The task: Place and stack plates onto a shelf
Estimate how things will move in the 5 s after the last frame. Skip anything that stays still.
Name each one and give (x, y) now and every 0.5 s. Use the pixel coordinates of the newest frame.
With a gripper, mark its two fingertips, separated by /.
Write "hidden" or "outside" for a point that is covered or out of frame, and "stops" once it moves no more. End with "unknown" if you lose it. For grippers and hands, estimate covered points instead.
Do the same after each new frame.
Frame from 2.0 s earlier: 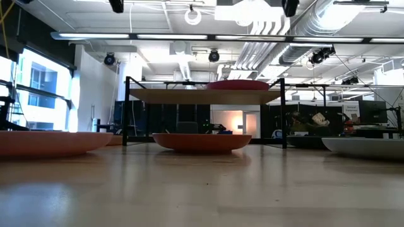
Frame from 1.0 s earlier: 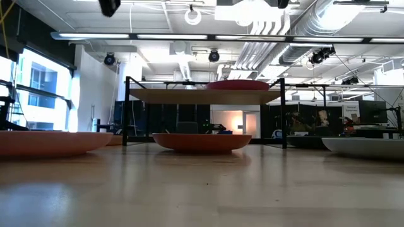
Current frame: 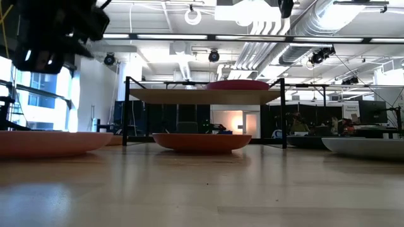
pink plate: (27, 143) (27, 143) (27, 143) (30, 143) (34, 143) (39, 141) (44, 114) (57, 66) (92, 3) (139, 0) (154, 0)
robot's left gripper: (92, 52)/(100, 35) (17, 76)/(29, 68) outside outside outside outside outside (1, 79)/(1, 79) (57, 34)/(57, 34) (112, 16)/(112, 16) (132, 22)/(132, 22)

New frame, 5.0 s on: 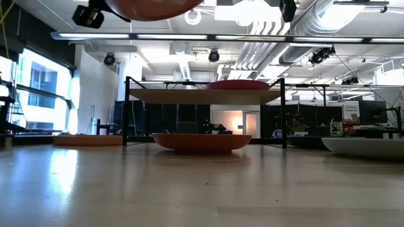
pink plate: (154, 0) (169, 26) (184, 53) (182, 53) (182, 53) (183, 53) (184, 53) (185, 53) (183, 48) (183, 47) (187, 51)
robot's left gripper: (132, 22)/(132, 22) (142, 44)/(142, 44) (154, 61)/(154, 61) (151, 60)/(151, 60) (151, 60)/(151, 60) (151, 60)/(151, 60) (153, 60)/(153, 60) (155, 58)/(156, 58) (153, 53)/(154, 52) (148, 43)/(149, 41) (149, 50)/(153, 47)
robot's right gripper: outside outside outside (225, 12)/(225, 13) (214, 29)/(225, 38) (215, 42)/(225, 48) (214, 52)/(220, 55) (217, 53)/(217, 53) (218, 55)/(218, 55) (218, 54)/(218, 54) (225, 58)/(225, 58)

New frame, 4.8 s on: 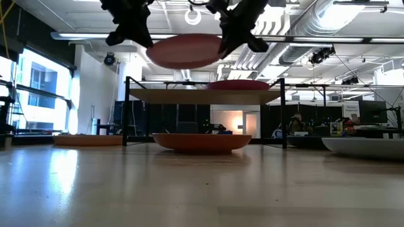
pink plate: (186, 51) (188, 52) (191, 23) (199, 7) (191, 22) (179, 45) (171, 55) (175, 53) (178, 49) (180, 46) (182, 46)
robot's left gripper: (149, 50)/(151, 48) (147, 49)/(154, 42) (150, 13)/(152, 2) outside outside/(137, 2) (116, 0)/(115, 1) (122, 3)/(118, 7) (139, 26)/(130, 29) (144, 37)/(130, 41) (144, 33)/(129, 35) (148, 45)/(134, 47)
robot's right gripper: (223, 58)/(223, 58) (226, 57)/(226, 57) (231, 46)/(231, 46) (236, 29)/(236, 29) (230, 31)/(230, 31) (207, 62)/(207, 62) (201, 63)/(201, 63) (207, 64)/(207, 64) (214, 63)/(214, 63) (223, 64)/(223, 64) (222, 62)/(222, 62)

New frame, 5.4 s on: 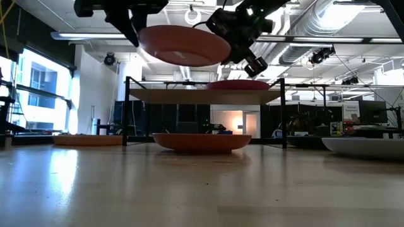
pink plate: (184, 46) (185, 42) (180, 43) (175, 40) (171, 37) (171, 29) (174, 74) (173, 81) (173, 84) stops
robot's left gripper: (145, 46)/(140, 47) (142, 44)/(141, 44) (141, 43)/(141, 43) (142, 44)/(142, 44) (140, 41)/(140, 41) (153, 30)/(153, 30) (159, 71)/(159, 71) (157, 79)/(157, 79) (158, 84)/(158, 84) (164, 83)/(162, 84) (168, 72)/(164, 73)
robot's right gripper: (222, 62)/(222, 62) (221, 62)/(221, 62) (215, 59)/(224, 70) (211, 49)/(222, 64) (220, 47)/(229, 61) (246, 20)/(255, 34) (253, 15)/(262, 28) stops

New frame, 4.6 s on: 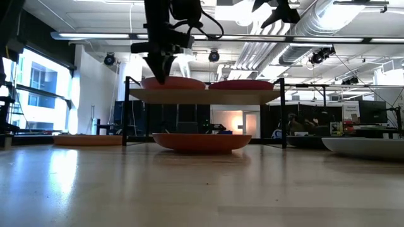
robot's left gripper: (165, 82)/(162, 83) (166, 67)/(162, 68) outside outside outside outside outside (76, 75)/(83, 73) (70, 114)/(75, 114) (80, 126)/(84, 126) (91, 121)/(91, 121)
robot's right gripper: (253, 14)/(262, 27) (253, 14)/(262, 27) (266, 13)/(272, 26) (286, 10)/(290, 27) (271, 0)/(271, 22) outside/(267, 17) outside/(266, 14) outside/(265, 15) outside/(264, 17) stops

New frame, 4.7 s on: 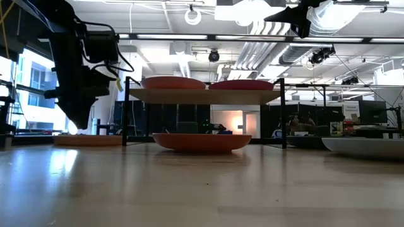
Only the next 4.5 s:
light orange plate: (90, 140) (90, 140) (90, 140) (90, 140) (90, 140) (87, 140) (80, 141) (77, 141) stops
robot's left gripper: (82, 128)/(86, 128) (91, 121)/(91, 121) (95, 120)/(96, 120) (84, 123)/(91, 124) (78, 136)/(84, 138) (75, 139)/(81, 141) (62, 139)/(68, 139) (55, 132)/(63, 132) (64, 130)/(69, 133) (64, 141)/(68, 143)

